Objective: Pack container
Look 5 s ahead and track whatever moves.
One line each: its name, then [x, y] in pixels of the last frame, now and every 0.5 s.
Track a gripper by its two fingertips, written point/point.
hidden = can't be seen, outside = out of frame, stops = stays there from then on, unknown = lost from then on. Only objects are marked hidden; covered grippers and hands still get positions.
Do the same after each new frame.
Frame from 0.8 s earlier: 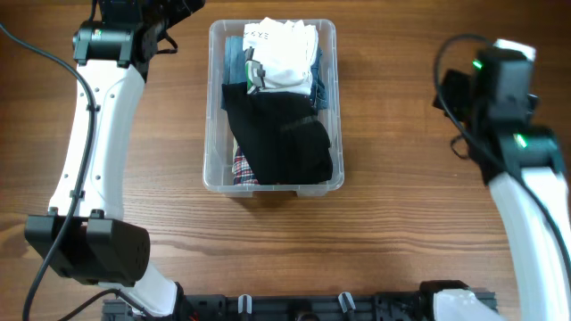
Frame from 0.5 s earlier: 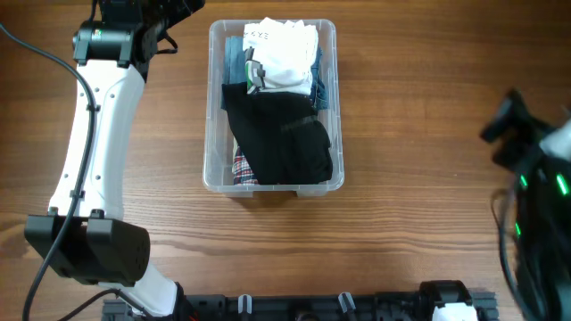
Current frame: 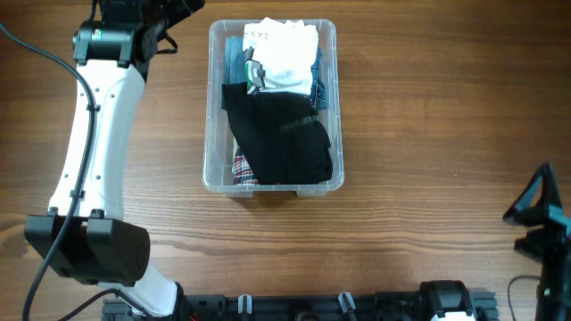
robot's left gripper: [149, 7]/outside [149, 7]/outside [149, 7]/outside [149, 7]/outside [149, 7]/outside [149, 7]/outside [149, 7]/outside [149, 7]/outside [149, 7]/outside [150, 16]/outside [123, 23]/outside
robot's right gripper: [546, 164]/outside [569, 190]/outside outside/[552, 192] [528, 171]/[475, 179] [506, 159]/[470, 169] [480, 152]/[503, 166] [419, 159]/[471, 161] [414, 162]/[465, 162] stops

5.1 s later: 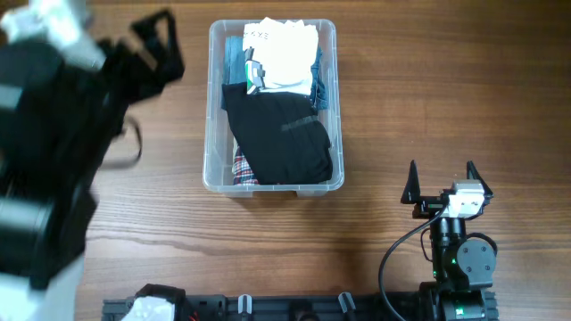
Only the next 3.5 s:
robot's left gripper: [111, 40]/[168, 17] [112, 183]/[161, 169] [137, 177]/[177, 168] [150, 164]/[197, 167] [155, 168]/[201, 171] stops

